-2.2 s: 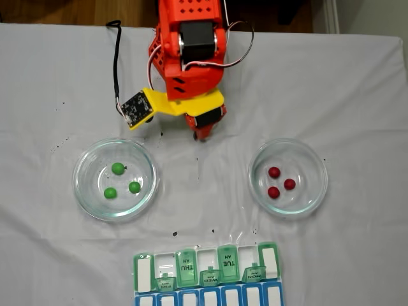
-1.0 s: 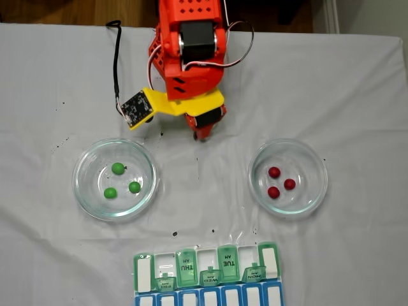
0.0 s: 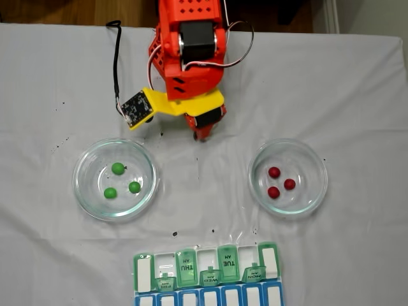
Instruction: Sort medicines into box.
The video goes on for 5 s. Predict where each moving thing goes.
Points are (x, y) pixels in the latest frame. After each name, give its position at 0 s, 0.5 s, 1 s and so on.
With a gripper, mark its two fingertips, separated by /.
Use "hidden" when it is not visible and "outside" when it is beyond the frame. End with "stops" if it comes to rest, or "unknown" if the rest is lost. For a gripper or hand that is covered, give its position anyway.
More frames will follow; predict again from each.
gripper: (192, 133)/(192, 133) (192, 133)/(192, 133) (192, 133)/(192, 133) (192, 133)/(192, 133) (205, 133)/(205, 133) (233, 137)/(233, 137) (256, 156)/(256, 156) (277, 157)/(277, 157) (274, 151)/(276, 152) (271, 161)/(278, 167) (284, 167)/(295, 176)

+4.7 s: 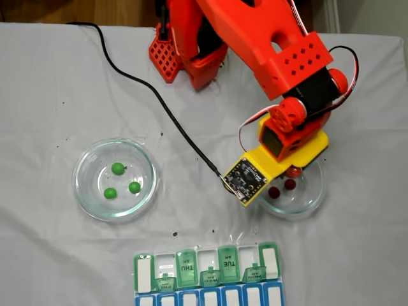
gripper: (274, 165)/(282, 173) (290, 173)/(300, 181) (291, 176)/(300, 184) (290, 178)/(300, 186) (286, 178)/(296, 187) (279, 176)/(289, 185) (278, 173)/(287, 182) (280, 163)/(290, 172) (277, 157)/(286, 167) (276, 153)/(280, 158) (283, 162)/(288, 167)

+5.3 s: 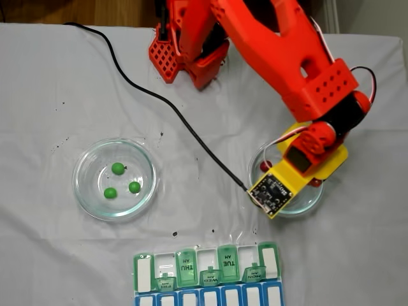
gripper: (287, 171)/(292, 176) (275, 188)/(281, 193) (248, 216)/(254, 222) (242, 236)/(246, 242) (243, 242)/(247, 249) (243, 250)/(248, 257) (247, 260)/(252, 267) (248, 255)/(259, 270) (252, 221)/(253, 221) (271, 178)/(271, 178) (272, 167)/(272, 167)

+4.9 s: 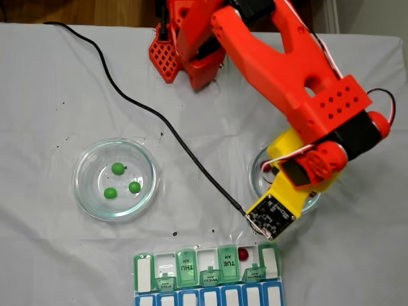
gripper: (274, 168)/(274, 168) (268, 165)/(272, 169) (262, 159)/(271, 167) (262, 161)/(273, 171) (262, 162)/(273, 172) (262, 160)/(272, 169) (262, 164)/(273, 173) (260, 168)/(273, 179) (258, 168)/(271, 179) (258, 165)/(265, 171) (259, 165)/(264, 169)

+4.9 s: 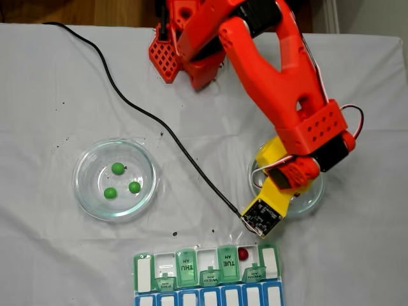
gripper: (260, 167)/(265, 171) (265, 175)/(270, 180) (244, 211)/(249, 219) (192, 236)/(196, 244) (195, 238)/(199, 246) (203, 238)/(207, 244) (202, 248)/(207, 255) (203, 254)/(208, 260) (203, 262)/(208, 269) (202, 261)/(216, 281) (222, 238)/(223, 239)

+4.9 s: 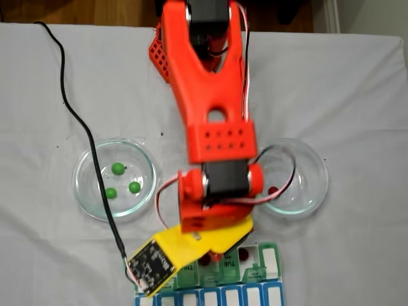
gripper: (210, 243)/(211, 244) (272, 185)/(272, 185) (271, 184)/(280, 185) (271, 185)/(289, 189) (268, 186)/(282, 188) (265, 186)/(282, 189) (265, 187)/(282, 189) (260, 194)/(274, 195) (259, 200)/(273, 201) (261, 204)/(268, 204) (262, 175)/(269, 178)

